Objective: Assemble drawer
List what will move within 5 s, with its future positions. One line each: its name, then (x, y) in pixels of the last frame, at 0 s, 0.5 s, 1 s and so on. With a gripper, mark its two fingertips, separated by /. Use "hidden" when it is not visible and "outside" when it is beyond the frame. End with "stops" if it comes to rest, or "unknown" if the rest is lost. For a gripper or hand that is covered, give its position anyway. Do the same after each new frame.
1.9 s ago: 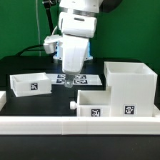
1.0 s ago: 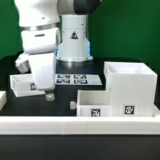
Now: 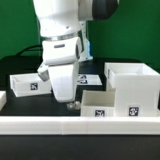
white drawer with knob: (99, 105) (99, 105) (100, 105) (101, 105) (103, 105) (103, 105) (103, 105) (109, 106) (116, 106) (119, 106) (120, 106)
gripper: (71, 107)/(73, 95) (73, 108)/(75, 96) (78, 110)/(79, 98) (77, 111)/(79, 98) (81, 113)/(80, 101) (79, 114)/(80, 102) (81, 115)/(79, 103) (84, 117)/(82, 104) (97, 116)/(89, 105) (98, 116)/(90, 105) (100, 116)/(92, 105)

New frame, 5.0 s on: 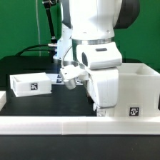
white drawer with knob: (120, 106) (120, 106) (120, 106) (120, 106) (121, 106) (123, 106) (124, 106) stops
gripper: (100, 116)/(92, 105) (98, 116)/(90, 104) (90, 110)/(84, 99) (86, 111)/(81, 100) (95, 111)/(91, 99) (81, 110)/(76, 98) (55, 98)/(54, 89) (55, 91)/(55, 82) (40, 84)/(50, 77) (38, 83)/(56, 77) (38, 80)/(59, 77)

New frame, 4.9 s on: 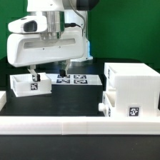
white drawer with knob: (31, 84) (31, 84) (31, 84) (31, 84) (31, 84) (33, 84) (45, 82) (57, 82) (63, 83) (68, 84) (71, 85)
gripper: (38, 80)/(60, 77) (34, 73)/(54, 71) (34, 74)/(54, 72) (37, 83)/(56, 81) (38, 86)/(53, 84) (45, 85)/(47, 85) (56, 84)/(57, 83) (69, 82)/(70, 82) (70, 83)/(71, 83) (70, 84)/(70, 84) (69, 83)/(69, 83)

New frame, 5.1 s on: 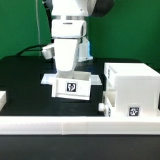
white drawer with knob: (72, 85) (78, 89) (85, 90) (86, 91) (83, 91) (81, 91) (86, 91) (91, 91) (94, 92) (94, 92) (96, 92)
gripper: (69, 83)/(69, 83) (73, 86)/(73, 85) (76, 86)/(76, 86) (79, 88)/(79, 88) (80, 88)/(80, 87) (73, 88)/(73, 88) (82, 88)/(82, 87) (82, 88)/(82, 88) (86, 88)/(86, 88) (86, 88)/(86, 88) (89, 89)/(89, 88)

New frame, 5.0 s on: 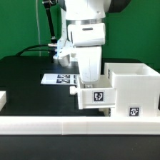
white drawer with knob: (96, 92) (97, 92) (97, 92) (97, 92) (97, 92) (98, 92) (100, 92) (103, 91) (107, 91) (113, 91) (119, 90)
gripper: (89, 89)/(89, 88) (89, 89)/(89, 89) (89, 90)/(87, 85) (86, 75)/(84, 68) (59, 69)/(59, 64) (59, 87)/(60, 78) (70, 89)/(73, 80) (74, 88)/(78, 80) (69, 92)/(73, 83) (75, 94)/(77, 85) (102, 96)/(100, 86)

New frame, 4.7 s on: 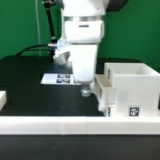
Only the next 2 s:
white drawer with knob: (116, 91) (121, 90) (124, 89) stops
gripper: (85, 94)/(86, 84) (102, 96)/(100, 86) (100, 95)/(99, 85) (102, 94)/(99, 83) (70, 82)/(73, 74)

